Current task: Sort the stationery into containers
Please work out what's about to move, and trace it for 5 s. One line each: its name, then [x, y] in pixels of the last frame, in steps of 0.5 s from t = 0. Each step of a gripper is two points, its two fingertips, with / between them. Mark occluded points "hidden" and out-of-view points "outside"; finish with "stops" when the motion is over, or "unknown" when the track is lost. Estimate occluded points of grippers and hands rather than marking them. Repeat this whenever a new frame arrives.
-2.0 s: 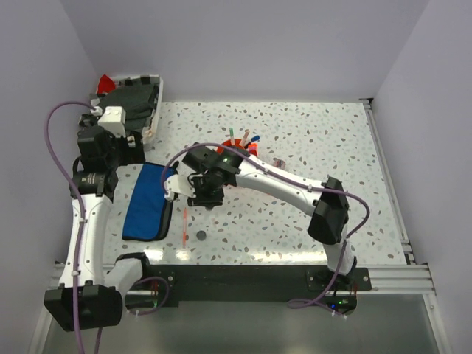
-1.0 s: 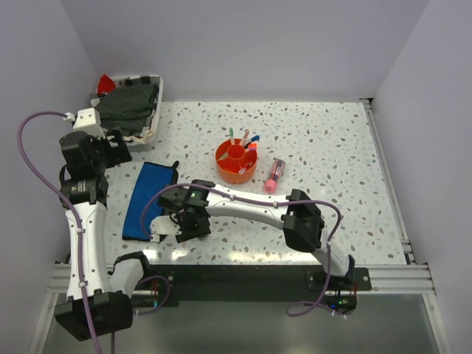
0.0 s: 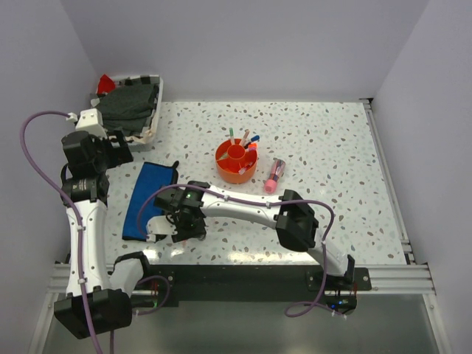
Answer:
small grey-capped blue cylinder: [201, 235] [201, 235] hidden hidden hidden hidden hidden hidden hidden hidden [223, 166]
robot's left gripper: [97, 152]/[127, 146] [99, 153]/[128, 147] [102, 155]/[131, 149] [104, 158]/[132, 152] [106, 157]/[135, 151] [109, 144]/[137, 140] [113, 144]/[140, 140] [112, 144]/[139, 140] [117, 145]/[144, 143] [131, 154]/[156, 158] [150, 173]/[168, 176]
robot's right gripper: [197, 235]/[195, 228] [198, 234]/[195, 227] [201, 238]/[199, 231] [202, 239]/[200, 232] [198, 231]/[196, 223] [218, 177]/[218, 170] [222, 161]/[223, 154] [226, 164]/[227, 157] [228, 170]/[231, 155] [242, 203]/[243, 191] [248, 191]/[258, 180]

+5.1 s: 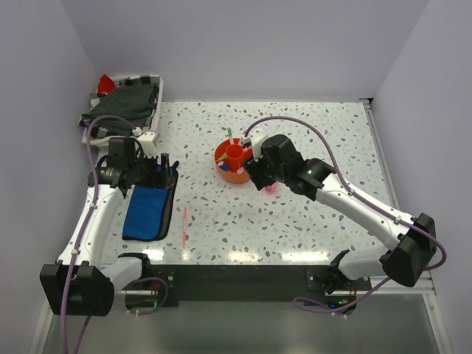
pink-capped clear tube: [274, 175] [274, 175] [277, 176] [276, 179] [276, 180] [275, 178] [271, 180] [256, 165] [234, 137] [228, 130] [230, 141]
robot's left gripper: [155, 179]/[174, 181] [162, 185]/[182, 186] [153, 180]/[173, 179] [151, 182]/[170, 180] [151, 183]/[170, 181] [151, 183]/[170, 181] [152, 180]/[171, 178] [151, 170]/[170, 167] [151, 168]/[170, 166] [148, 160]/[168, 161] [147, 160]/[167, 161]
robot's right gripper: [252, 177]/[264, 167] [278, 180]/[276, 161] [285, 185]/[272, 173] [282, 186]/[268, 176] [277, 186]/[269, 180] [276, 187]/[268, 179] [272, 196]/[268, 186] [242, 168]/[244, 158] [224, 126]/[230, 118] [222, 127]/[227, 118] [226, 142]/[231, 133]

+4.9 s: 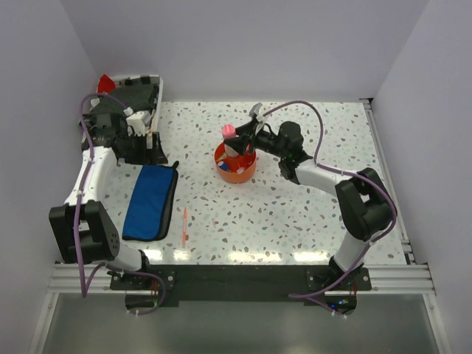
orange pen: [184, 226] [184, 226] [184, 226] [184, 226] [184, 226] [184, 227] [185, 227] [190, 227] [192, 220] [191, 198] [179, 201]
robot's left gripper: [147, 160]/[167, 161] [148, 162]/[168, 163] [147, 162]/[168, 165] [164, 175]/[184, 180] [172, 224]/[188, 223] [175, 227]/[188, 227] [180, 229]/[187, 230] [188, 231]/[190, 232] [198, 219]/[200, 220] [188, 197]/[190, 198] [172, 200]/[174, 202]
robot's right gripper: [225, 140]/[230, 131] [226, 143]/[232, 134] [229, 139]/[238, 128] [241, 134]/[252, 119] [258, 168]/[268, 154] [259, 173]/[269, 160] [261, 178]/[271, 165] [265, 183]/[274, 168] [270, 193]/[278, 179] [239, 204]/[247, 194] [204, 213]/[214, 202]

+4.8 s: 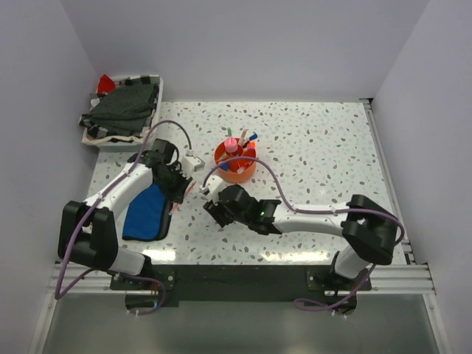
orange pen: [183, 198] [173, 204] [171, 204] [169, 204] [169, 204] [169, 204] [169, 204] [169, 204] [169, 204] [171, 200] [175, 197]
robot's left gripper: [180, 200]/[181, 201] [171, 205]/[173, 207] [168, 205]/[170, 206] [167, 205]/[169, 207] [166, 205]/[168, 206] [167, 205]/[168, 206] [166, 205]/[168, 206] [167, 207]/[169, 208] [168, 205]/[169, 206] [168, 203]/[169, 204] [173, 205]/[174, 206]
robot's right gripper: [212, 213]/[220, 203] [205, 213]/[214, 203] [210, 220]/[217, 213] [212, 223]/[217, 218] [211, 223]/[215, 219] [213, 226]/[218, 221] [210, 225]/[214, 220] [209, 225]/[214, 220] [210, 225]/[213, 221] [212, 225]/[213, 225] [211, 210]/[211, 210]

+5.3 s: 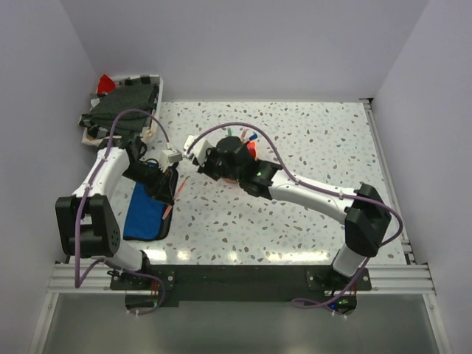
orange pen: [176, 198] [192, 196] [213, 204] [221, 215] [226, 225] [229, 231] [231, 232] stops
small translucent pen cap: hidden hidden hidden hidden [250, 203] [249, 206] [248, 208] [248, 210] stops
robot's left gripper: [173, 202]/[174, 203] [187, 193]/[188, 194] [215, 206]/[214, 207] [221, 223]/[221, 223] [225, 231]/[224, 232] [228, 237]/[228, 238] [230, 238]/[230, 239] stops
robot's right gripper: [197, 164]/[198, 163] [223, 182]/[223, 182] [244, 186]/[244, 186] [252, 198]/[252, 197] [252, 204]/[252, 203] [251, 209]/[251, 209] [250, 210]/[250, 209] [249, 212]/[249, 212] stops

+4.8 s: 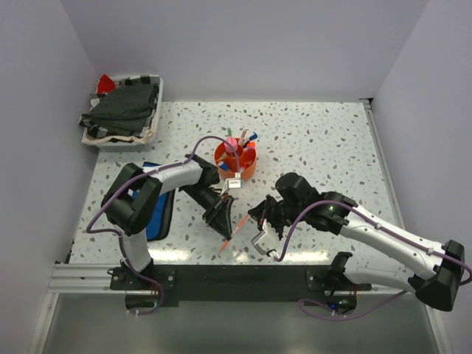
orange pen: [234, 233] [235, 232] [235, 232] [234, 232] [235, 231] [235, 230] [237, 229] [235, 228] stops
robot's left gripper: [232, 237]/[231, 238] [232, 237]/[232, 238] [233, 236]/[233, 236] [233, 235]/[232, 236] [235, 233]/[234, 233] [235, 232]/[235, 233] [237, 230]/[236, 231] stops
robot's right gripper: [249, 215]/[249, 214] [249, 215]/[248, 215] [248, 216]/[248, 216] [246, 218]/[246, 218] [245, 216]/[245, 215] [249, 217]/[246, 215] [244, 219]/[242, 218] [241, 217]/[240, 217] [245, 217]/[237, 210] [259, 216]/[254, 205] [251, 216]/[246, 207]

